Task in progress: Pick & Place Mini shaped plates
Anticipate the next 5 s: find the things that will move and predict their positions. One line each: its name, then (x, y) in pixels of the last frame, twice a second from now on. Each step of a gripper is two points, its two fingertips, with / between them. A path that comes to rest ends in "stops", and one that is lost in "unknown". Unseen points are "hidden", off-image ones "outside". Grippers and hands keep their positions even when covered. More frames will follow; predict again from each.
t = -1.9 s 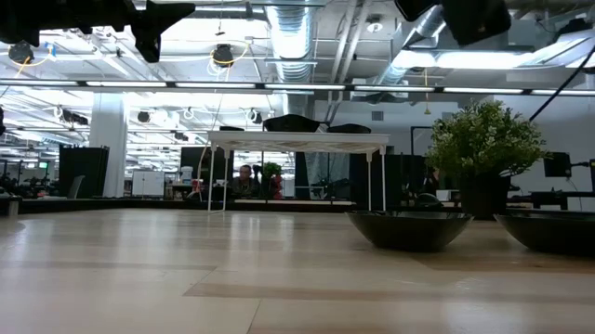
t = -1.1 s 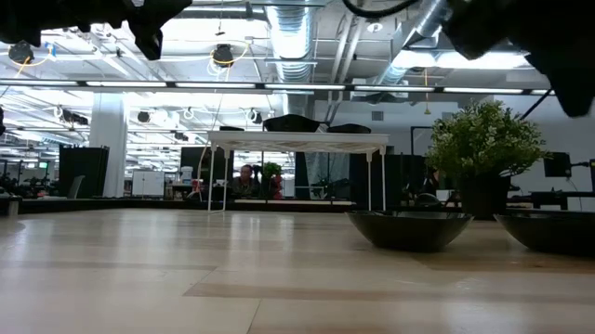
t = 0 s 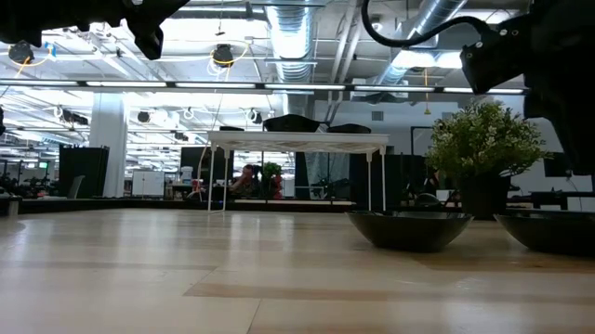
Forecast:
small black plate: (562, 233) (562, 233) (560, 234) (569, 224) (572, 230) (575, 227) (569, 134) (515, 36) (437, 11) (375, 30) (348, 67)
robot's left gripper: (192, 13)/outside (192, 13)/outside (192, 13)/outside (192, 13)/outside (192, 13)/outside (192, 13)/outside (192, 13)/outside (192, 13)/outside (192, 11)/outside outside outside
robot's right gripper: outside/(588, 174) outside/(593, 203) outside/(592, 224) outside outside outside (589, 134)/(589, 134) (515, 30)/(515, 30) (427, 21)/(427, 21) (381, 41)/(381, 41) (360, 69)/(360, 69)

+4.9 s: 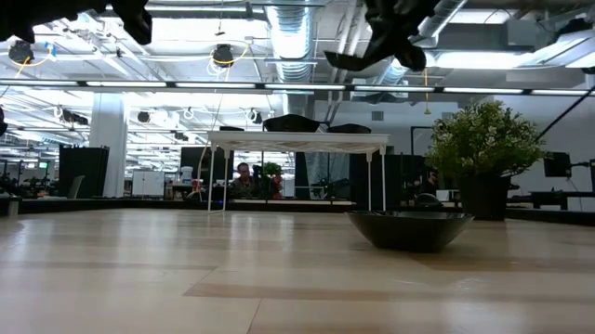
small black plate: (349, 61) (346, 91) (350, 98) (349, 99) (345, 108) (343, 118) (346, 122) (348, 126) stops
robot's right gripper: (362, 63)/(362, 63) (358, 92)/(358, 92) (358, 100)/(358, 100) (359, 101)/(359, 101) (355, 112)/(355, 112) (356, 120)/(356, 120) (357, 121)/(357, 121) (358, 122)/(360, 124) (359, 123)/(362, 125) (367, 120)/(370, 122) (347, 68)/(350, 72)

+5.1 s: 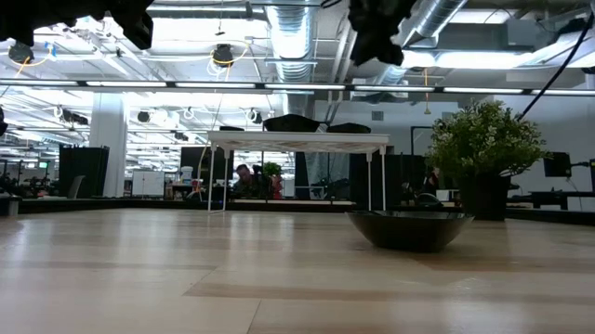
small black plate: (410, 231) (410, 231) (410, 231) (410, 231) (410, 231) (410, 231) (410, 231) (410, 231) (419, 218) (411, 180) (395, 26)
robot's right gripper: (350, 60)/(353, 65) (389, 11)/(389, 20) (412, 1)/(409, 12) (481, 57)/(476, 66) (527, 109)/(522, 119) (462, 146)/(462, 161) (446, 216)/(448, 231) (436, 232)/(438, 243) (427, 235)/(428, 236) (418, 186)/(418, 186) (395, 45)/(395, 45)

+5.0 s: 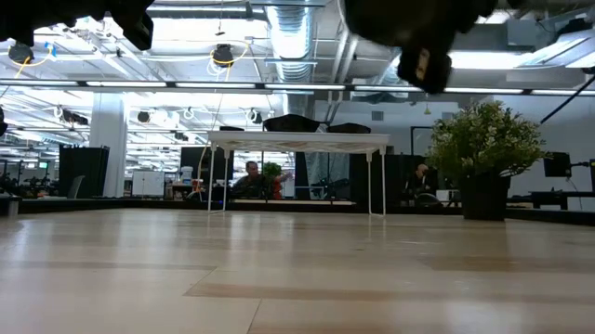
small black plate: (394, 16) hidden (349, 13) (348, 20) (350, 42) (348, 77) (345, 112) (347, 120) (347, 121) (346, 123) (345, 126)
robot's right gripper: (392, 37)/(392, 37) outside (349, 24)/(349, 24) (350, 24)/(350, 24) (356, 53)/(356, 53) (350, 93)/(350, 93) (355, 113)/(355, 113) (357, 121)/(357, 121) stops

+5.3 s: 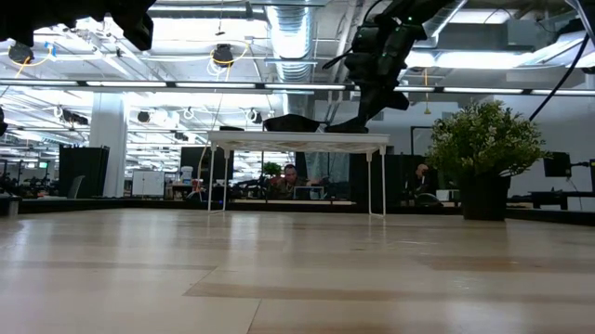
robot's left gripper: (172, 1)/outside (172, 1)/outside (172, 1)/outside (172, 1)/outside (172, 1)/outside (172, 0)/outside (169, 8)/outside (163, 14)/outside (145, 16)/outside (140, 22)/(121, 1) (145, 44)/(127, 24)
robot's right gripper: (357, 119)/(360, 122) (357, 118)/(359, 120) (356, 118)/(364, 125) (358, 107)/(363, 114) (369, 68)/(369, 68) (375, 55)/(375, 55) (395, 66)/(395, 66) (426, 63)/(426, 63) (445, 69)/(445, 69) (451, 80)/(451, 80) (451, 102)/(451, 102)

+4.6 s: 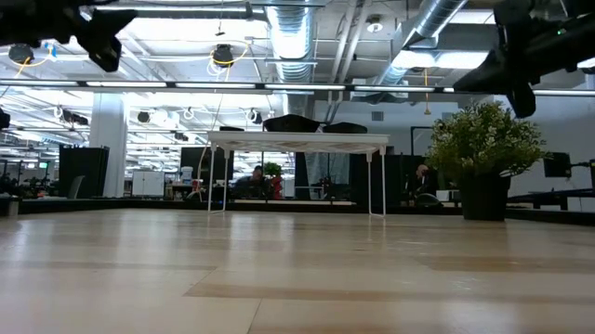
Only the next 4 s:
robot's left gripper: (139, 31)/(121, 10) (144, 45)/(127, 26) (147, 53)/(130, 34) (144, 52)/(125, 33) (145, 51)/(126, 32) (145, 50)/(126, 31) (145, 50)/(126, 30) (148, 64)/(129, 46) (149, 80)/(131, 63)
robot's right gripper: (451, 86)/(451, 87) (451, 104)/(451, 104) (453, 97)/(453, 97) (469, 81)/(469, 81) stops

